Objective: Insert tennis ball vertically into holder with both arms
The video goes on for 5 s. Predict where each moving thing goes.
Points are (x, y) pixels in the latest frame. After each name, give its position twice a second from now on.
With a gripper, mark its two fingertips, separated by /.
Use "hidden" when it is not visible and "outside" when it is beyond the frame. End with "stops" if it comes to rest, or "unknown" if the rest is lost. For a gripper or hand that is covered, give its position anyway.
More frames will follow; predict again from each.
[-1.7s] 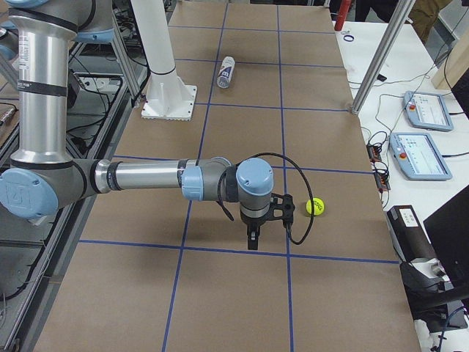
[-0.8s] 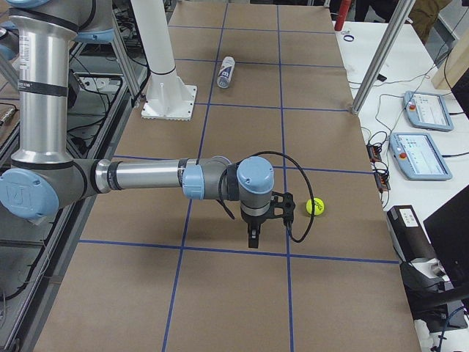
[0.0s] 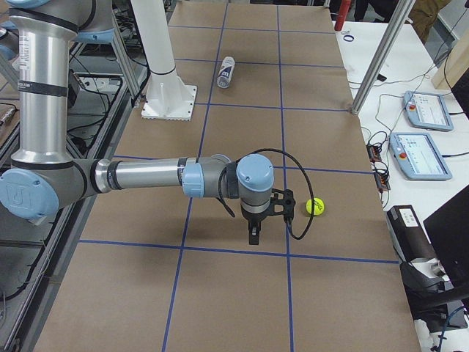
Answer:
robot's left gripper: outside/(276, 5) (273, 21)/(261, 24) (258, 46)/(242, 46) (248, 63)/(232, 64) (241, 70)/(226, 69) (237, 74)/(221, 73) (234, 75)/(219, 74) (231, 77)/(216, 75) (230, 79)/(215, 77) (231, 81)/(216, 80) (230, 83)/(215, 82)

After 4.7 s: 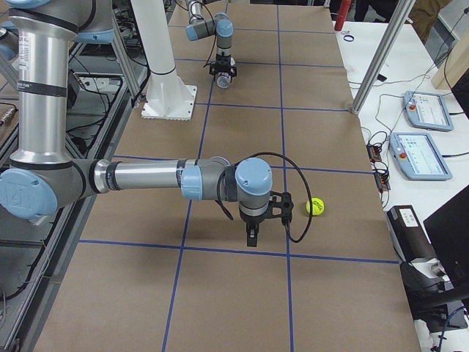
clear tennis ball can: (225, 73) (225, 73) (224, 73) (224, 73) (224, 73) (230, 74) (240, 75) (250, 79) (259, 82) (265, 82) (269, 81)
robot's left gripper: (230, 82)/(216, 80) (230, 83)/(215, 82) (230, 84)/(216, 82) (229, 84)/(217, 82) (230, 83)/(217, 82) (238, 80)/(224, 82) (252, 71)/(239, 76) (265, 67)/(254, 72) (270, 64)/(260, 68) (275, 65)/(266, 70) (279, 60)/(271, 66)
robot's right gripper: (254, 214)/(253, 241) (253, 216)/(252, 242) (253, 216)/(252, 242) (253, 215)/(252, 241) (254, 213)/(253, 240) (256, 210)/(255, 236) (257, 208)/(257, 234) (258, 206)/(258, 232) stops

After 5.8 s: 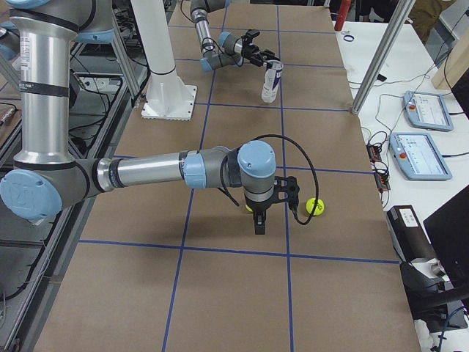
robot's left gripper: (280, 61)/(272, 66) (280, 62)/(272, 67) (279, 63)/(272, 68) (278, 64)/(271, 69) (278, 64)/(271, 69) (278, 63)/(270, 69) (278, 63)/(269, 69) (278, 61)/(269, 67) (281, 50)/(270, 56) (274, 44)/(262, 49) (271, 50)/(258, 55)
robot's right gripper: (260, 203)/(261, 229) (261, 203)/(261, 229) (261, 203)/(261, 230) (261, 204)/(261, 230) (261, 204)/(261, 230) (261, 204)/(261, 231) (261, 205)/(261, 231) (261, 204)/(261, 231) (261, 204)/(262, 230) (265, 201)/(266, 227) (273, 193)/(275, 218)

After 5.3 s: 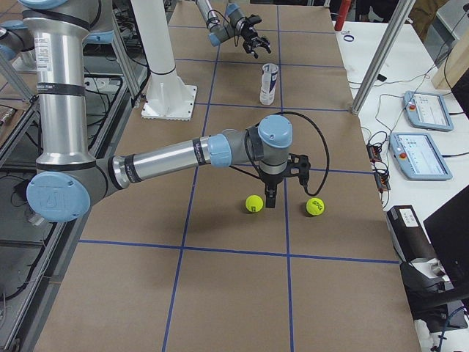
yellow tennis ball: (254, 204) (254, 204) (254, 204) (254, 204) (254, 204) (254, 204) (254, 204) (254, 203) (257, 199) (269, 186) (281, 171)
robot's left gripper: (270, 53)/(258, 58) (270, 54)/(258, 59) (270, 55)/(258, 60) (271, 55)/(259, 60) (272, 55)/(260, 60) (272, 55)/(260, 60) (272, 55)/(260, 60) (272, 56)/(260, 61) (272, 56)/(260, 62) (272, 59)/(260, 64) (269, 69)/(257, 74)
robot's right gripper: (270, 181)/(270, 205) (257, 177)/(256, 198) (250, 184)/(251, 203) (250, 189)/(252, 208) (251, 193)/(254, 211) (248, 196)/(251, 215) (253, 195)/(257, 213) (254, 195)/(257, 212) (256, 196)/(259, 208) (270, 181)/(273, 194) (284, 164)/(287, 178)

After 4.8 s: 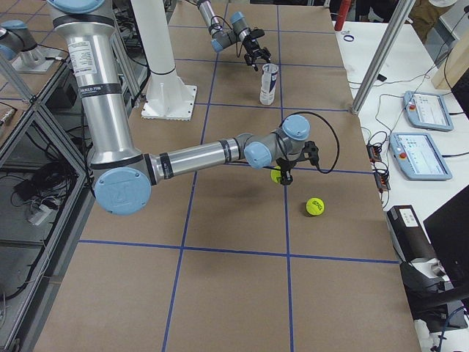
yellow tennis ball: (279, 175) (286, 164) (292, 155) (292, 151) (292, 151) (292, 150) (292, 150) (292, 149) stops
robot's left gripper: (270, 66)/(258, 71) (267, 77)/(255, 82) (266, 81)/(254, 86) (270, 84)/(258, 90) (272, 83)/(260, 89) (273, 84)/(261, 90) (272, 85)/(260, 91) stops
robot's right gripper: (280, 169)/(283, 183) (290, 155)/(294, 169) (293, 149)/(297, 163) (293, 146)/(297, 160) stops

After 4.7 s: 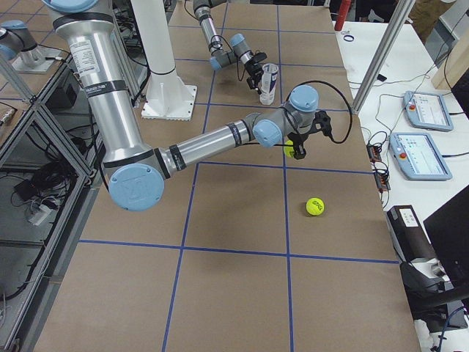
yellow tennis ball: (292, 149) (293, 144) (295, 127) (291, 104) (286, 85) (282, 70) (280, 63) (277, 61) (273, 61) stops
robot's right gripper: (293, 143)/(297, 157) (293, 140)/(298, 154) (297, 115)/(300, 129) (291, 89)/(292, 103) (284, 76)/(285, 89) (284, 62)/(284, 75) (281, 57)/(281, 69) (277, 56)/(277, 67) (274, 57)/(274, 69) stops

